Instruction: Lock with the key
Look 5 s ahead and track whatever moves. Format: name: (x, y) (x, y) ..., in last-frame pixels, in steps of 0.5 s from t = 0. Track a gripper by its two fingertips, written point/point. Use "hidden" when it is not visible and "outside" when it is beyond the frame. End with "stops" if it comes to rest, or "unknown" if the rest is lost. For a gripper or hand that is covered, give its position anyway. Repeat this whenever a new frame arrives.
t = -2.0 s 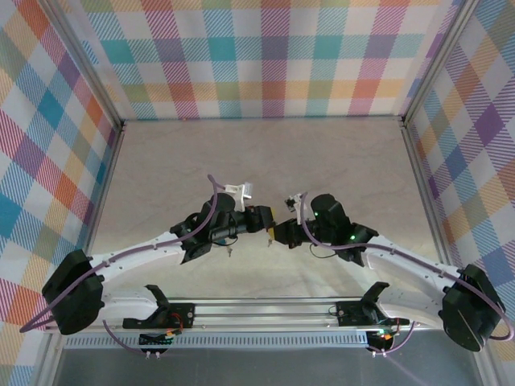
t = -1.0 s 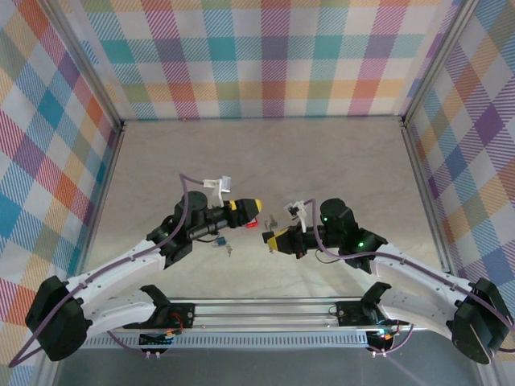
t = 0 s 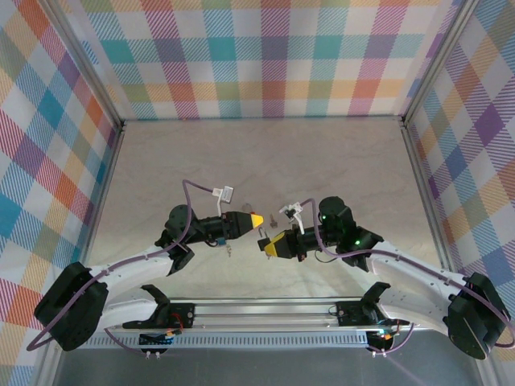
black padlock: (263, 240) (263, 239) (262, 238) (262, 236) (262, 237) (262, 238) (262, 238) (263, 236) (265, 234) (266, 233) (265, 226)
silver keys on a ring: (268, 255) (267, 254) (266, 252) (266, 251) (266, 251) (267, 252) (267, 252) (269, 250) (270, 248) (272, 247) (269, 241)
robot's left gripper: (262, 219)/(263, 220) (264, 223)/(263, 223) (265, 227)/(265, 228) (266, 226)/(265, 227) (265, 227)/(265, 228) (263, 230)/(263, 230) (263, 229)/(263, 229) (263, 231)/(263, 231) (268, 231)/(268, 231) (270, 227)/(270, 228) (262, 225)/(263, 230)
robot's right gripper: (266, 249)/(267, 248) (266, 247)/(266, 246) (265, 245)/(265, 244) (264, 243)/(265, 242) (265, 244)/(265, 243) (265, 245)/(265, 245) (265, 246)/(265, 245) (265, 248)/(264, 247) (269, 243)/(269, 242) (270, 239)/(270, 238) (269, 235)/(268, 234)

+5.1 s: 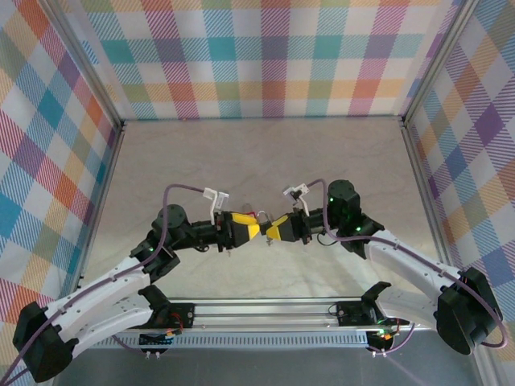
black padlock: (265, 224) (264, 223) (264, 224) (263, 225) (263, 225) (264, 231) (266, 225) (270, 224) (277, 237) (278, 222) (282, 215)
silver keys on a ring: (269, 240) (269, 241) (268, 242) (268, 244) (268, 242) (269, 249) (271, 240) (276, 238) (281, 251) (281, 235) (284, 229)
robot's left gripper: (256, 222)/(259, 227) (253, 208)/(257, 212) (258, 213)/(261, 216) (259, 215)/(259, 215) (260, 217)/(260, 217) (261, 225)/(261, 225) (264, 221)/(264, 221) (267, 217)/(267, 217) (276, 237)/(276, 237) (275, 214)/(275, 214) (276, 206)/(276, 206)
robot's right gripper: (268, 232)/(268, 232) (267, 232)/(267, 231) (267, 233)/(267, 232) (266, 235)/(266, 234) (266, 234)/(266, 233) (267, 237)/(267, 237) (270, 230)/(269, 230) (272, 224)/(272, 224) (273, 209)/(273, 200) (282, 228)/(287, 218) (282, 232)/(283, 224)

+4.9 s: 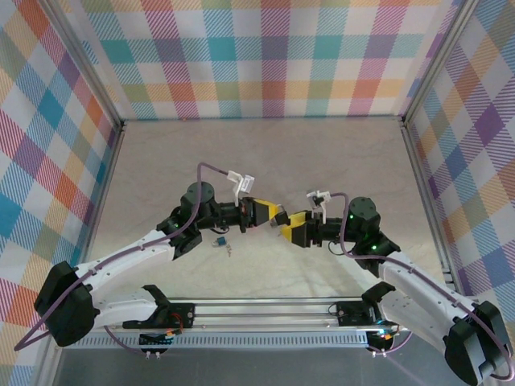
black padlock: (282, 216) (282, 211) (283, 209) (285, 198) (295, 209) (302, 223) (303, 225) stops
silver keys on a ring: (283, 230) (286, 224) (288, 223) (297, 224) (316, 222) hidden hidden hidden hidden (320, 239) (320, 239)
robot's left gripper: (277, 209)/(277, 209) (277, 203)/(277, 203) (278, 200)/(278, 200) (277, 184)/(277, 184) (293, 203)/(293, 203) (305, 222)/(305, 222) (301, 223)/(305, 223) (289, 189)/(312, 194) (249, 179)/(277, 183) (221, 183)/(251, 186) (194, 183)/(226, 182)
robot's right gripper: (282, 231)/(284, 223) (282, 229)/(282, 225) (283, 224)/(283, 224) (289, 238)/(289, 238) (318, 222)/(318, 222) (325, 222)/(326, 223) (327, 224)/(328, 224) (324, 229)/(324, 229) (319, 227)/(319, 228) (316, 231)/(319, 232) (312, 218)/(335, 227)

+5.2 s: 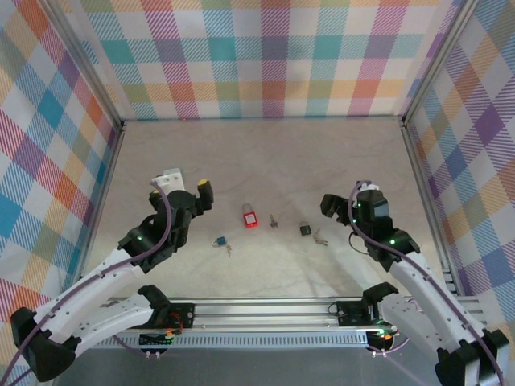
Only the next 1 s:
robot's left gripper: (168, 187)/(201, 182) (130, 208)/(159, 195) (155, 202)/(181, 195)
robot's right gripper: (328, 199)/(354, 206) (343, 189)/(373, 190) (348, 184)/(375, 186)

